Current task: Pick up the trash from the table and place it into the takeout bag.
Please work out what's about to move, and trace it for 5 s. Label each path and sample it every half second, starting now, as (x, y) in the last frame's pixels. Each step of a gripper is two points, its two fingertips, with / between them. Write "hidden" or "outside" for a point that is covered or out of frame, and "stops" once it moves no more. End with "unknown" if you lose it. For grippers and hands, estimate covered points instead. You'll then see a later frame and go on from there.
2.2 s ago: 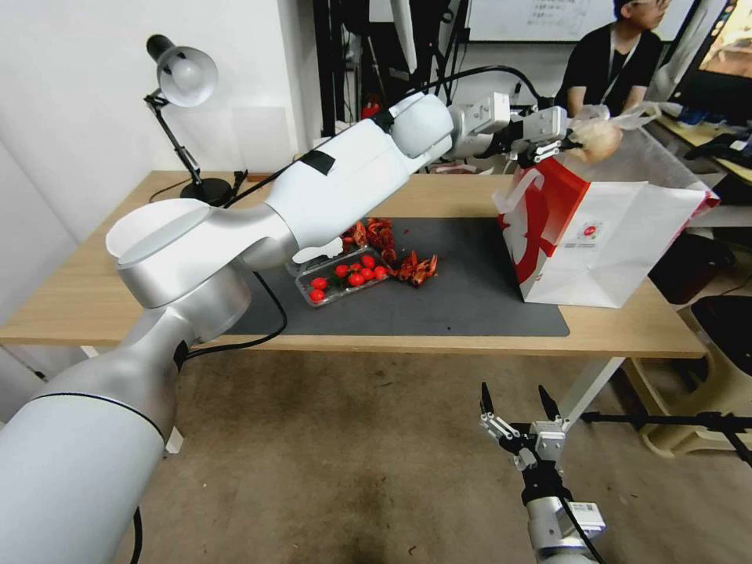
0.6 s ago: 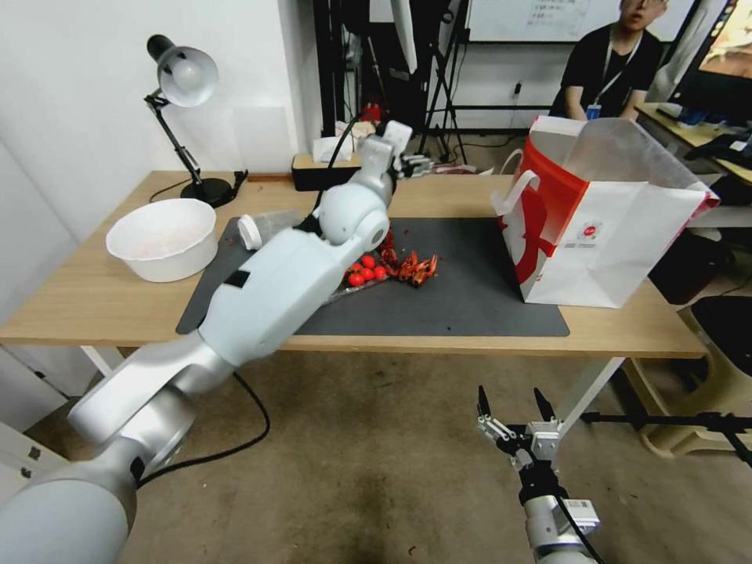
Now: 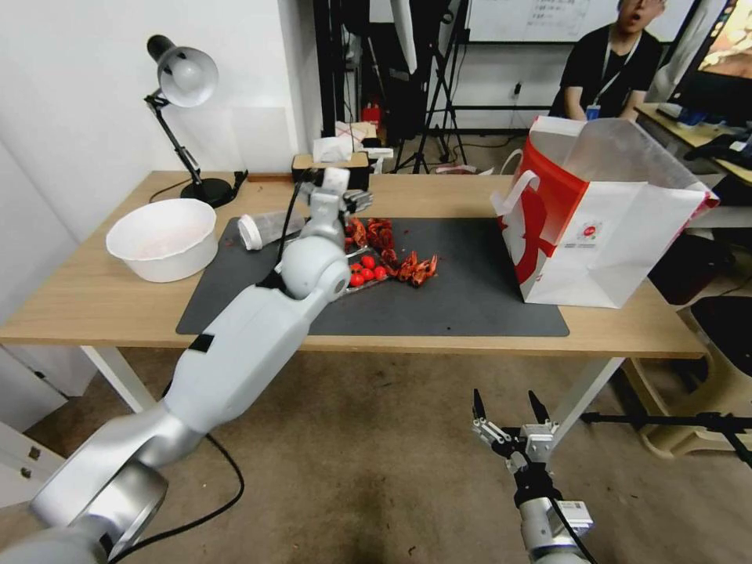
robot's left gripper: (313, 176)/(361, 183) (252, 222)/(302, 224) (222, 269)/(275, 268) (209, 306)/(263, 302) (209, 331)/(265, 325) (211, 331)/(265, 325) (233, 268)/(284, 272) (242, 200)/(287, 219) (249, 183)/(283, 207) (250, 195)/(280, 222) (239, 198)/(265, 228)

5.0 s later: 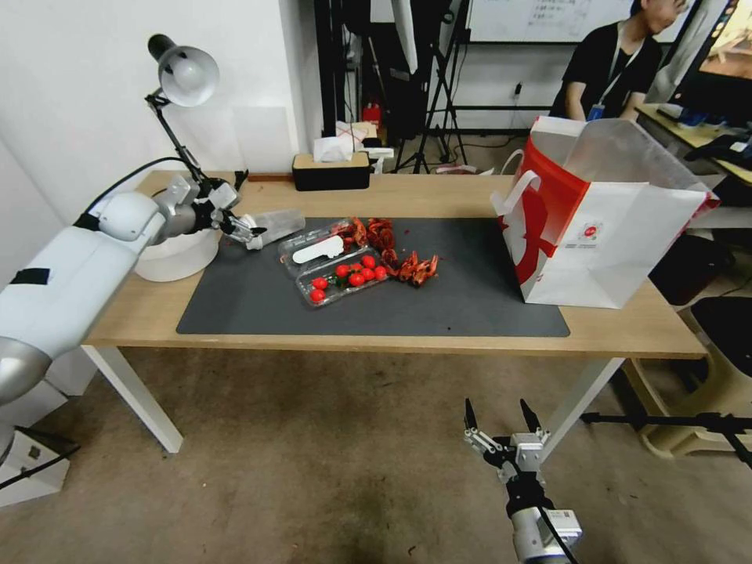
clear plastic cup with white lid: (270, 228) (269, 228) (269, 229) (268, 228) (295, 212) (360, 170) (425, 127) hidden hidden hidden hidden
robot's left gripper: (239, 198)/(265, 228) (237, 204)/(259, 235) (241, 211)/(262, 242) (243, 215)/(263, 246) (250, 218)/(264, 239) (268, 188)/(282, 207) (368, 126)/(381, 148) (497, 88)/(513, 113) (587, 111)/(604, 138) (575, 119)/(602, 159) (556, 106)/(592, 147)

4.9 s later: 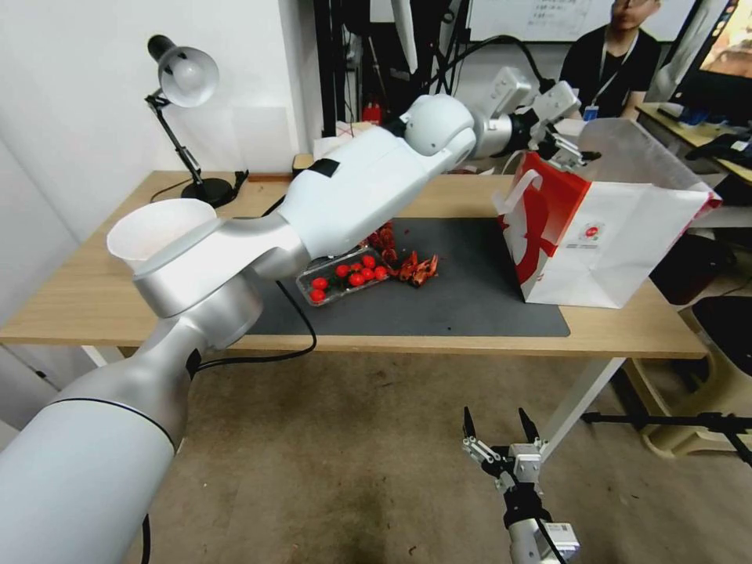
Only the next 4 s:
robot's left gripper: (567, 109)/(601, 152) (486, 99)/(532, 122) (338, 129)/(388, 142) (282, 172)/(334, 180) (228, 257)/(281, 258) (197, 319)/(254, 317) (193, 344)/(252, 341) (203, 350)/(260, 347) (204, 351)/(261, 348)
robot's right gripper: (518, 410)/(466, 409) (517, 410)/(465, 408) (521, 408)/(468, 407) (523, 409)/(470, 407) (523, 408)/(470, 407) (525, 392)/(469, 393) (534, 358)/(475, 360) stops

